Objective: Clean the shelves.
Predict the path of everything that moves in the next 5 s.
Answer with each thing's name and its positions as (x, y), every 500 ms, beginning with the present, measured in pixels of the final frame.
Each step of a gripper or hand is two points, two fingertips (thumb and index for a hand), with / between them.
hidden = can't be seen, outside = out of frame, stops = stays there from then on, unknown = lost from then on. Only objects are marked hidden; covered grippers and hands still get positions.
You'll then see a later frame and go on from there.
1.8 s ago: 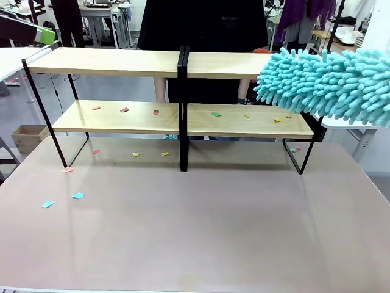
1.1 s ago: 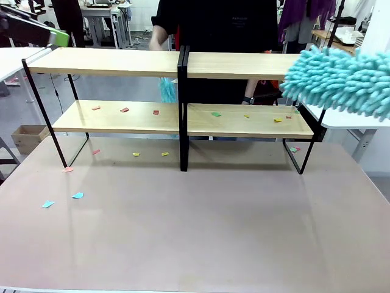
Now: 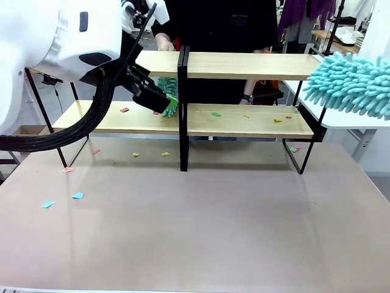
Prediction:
turquoise duster with flat handle: (389, 93) (389, 96) (356, 122) (321, 136) (284, 131) (251, 122) (234, 125) (250, 128) (300, 130) (300, 131) (307, 134)
turquoise fluffy duster: (167, 82) (155, 87) (124, 84) (99, 84) (90, 84) (106, 79) (150, 106) (169, 119) (170, 119) (170, 118) (169, 111)
red paper scrap: (124, 110) (124, 110) hidden hidden (85, 145) stops
green paper scrap: (216, 114) (216, 114) (216, 114) (216, 114) (216, 114) hidden hidden hidden (311, 157) hidden hidden
small yellow paper scrap: (246, 116) (246, 116) (246, 116) (246, 116) hidden hidden hidden hidden (305, 157) hidden hidden
yellow paper scrap: (278, 120) (278, 120) hidden hidden hidden hidden hidden hidden (313, 163) hidden hidden
small red paper scrap: (288, 117) (288, 117) hidden hidden hidden hidden hidden hidden (302, 157) hidden hidden
hand on the left: (170, 52)/(165, 57) (163, 56)/(157, 60) (147, 58)/(141, 62) (135, 61)/(129, 64) (131, 62)/(124, 66) (138, 62)/(131, 65) (156, 88)/(150, 93) (165, 103)/(160, 108) (166, 106)/(161, 111) (166, 106)/(161, 111) (166, 96)/(161, 101)
robot's right gripper: outside outside outside (366, 164)/(363, 162) (317, 156)/(314, 154) (270, 145)/(267, 143) (240, 151)/(236, 150) (263, 160)/(259, 159) (325, 162)/(320, 161) (322, 160)/(317, 159) (295, 164)/(291, 162)

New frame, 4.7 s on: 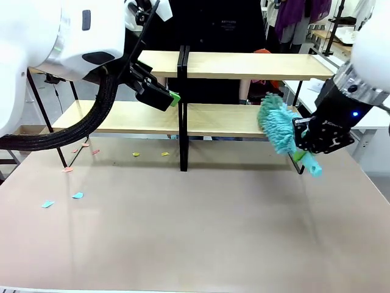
turquoise duster with flat handle: (285, 131) (322, 137) (359, 143) (378, 150) (375, 154) (375, 154) (375, 154) (370, 145) (356, 136) (353, 151) (355, 171)
turquoise fluffy duster: (171, 118) (168, 106) (166, 93) (172, 115) (169, 133) (124, 134) (109, 130) (119, 121) (157, 114) (171, 120) (170, 122)
red paper scrap: (75, 151) (75, 151) (75, 151) (75, 151) (75, 151) (75, 151) hidden hidden (66, 138) stops
red paper scrap: (96, 151) (96, 151) (96, 151) (96, 151) (96, 151) (96, 151) hidden hidden (72, 151) stops
yellow paper scrap: (136, 154) (136, 154) (136, 154) (136, 154) (136, 154) hidden hidden hidden (79, 146) stops
yellow paper scrap: (165, 154) (165, 154) (165, 154) (165, 154) (161, 155) hidden hidden hidden (89, 151) stops
hand on the left: (167, 106)/(162, 111) (165, 90)/(160, 95) (164, 73)/(158, 78) (171, 84)/(166, 89) (170, 105)/(165, 110) (146, 106)/(140, 111) (136, 104)/(129, 107) (142, 98)/(135, 100) (164, 95)/(158, 98) (168, 106)/(163, 111) (166, 114)/(162, 119)
hand on the right: (237, 117)/(240, 123) (236, 114)/(239, 120) (236, 111)/(239, 118) (236, 109)/(239, 115) (238, 108)/(241, 115) (238, 108)/(241, 115) (238, 108)/(241, 115) (236, 109)/(239, 116) (234, 111)/(237, 118) stops
robot's left gripper: (177, 101)/(153, 72) (177, 101)/(153, 72) (177, 101)/(153, 72) (177, 101)/(153, 72) (177, 101)/(153, 72) (177, 101)/(153, 72) (177, 101)/(153, 72) (182, 99)/(159, 70) (95, 92)/(87, 84) outside outside/(8, 151)
robot's right gripper: (303, 161)/(298, 160) (303, 169)/(300, 167) outside outside outside outside outside outside outside outside outside

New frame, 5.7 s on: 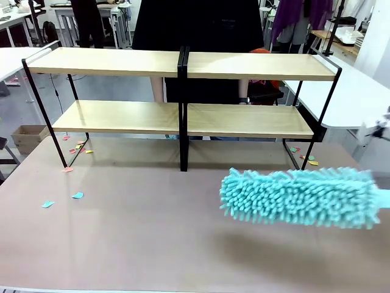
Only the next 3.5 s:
turquoise duster with flat handle: (330, 199) (309, 211) (302, 220) (297, 223) (292, 225) stops
turquoise fluffy duster: (169, 122) (174, 122) (183, 122) stops
hand on the left: (165, 115)/(160, 120) (171, 114)/(166, 119) (180, 112)/(176, 117) stops
robot's right gripper: outside (388, 222)/(389, 221) (383, 222)/(386, 219) (365, 183)/(362, 181) (377, 155)/outside (385, 150)/outside (383, 150)/outside (383, 150)/outside

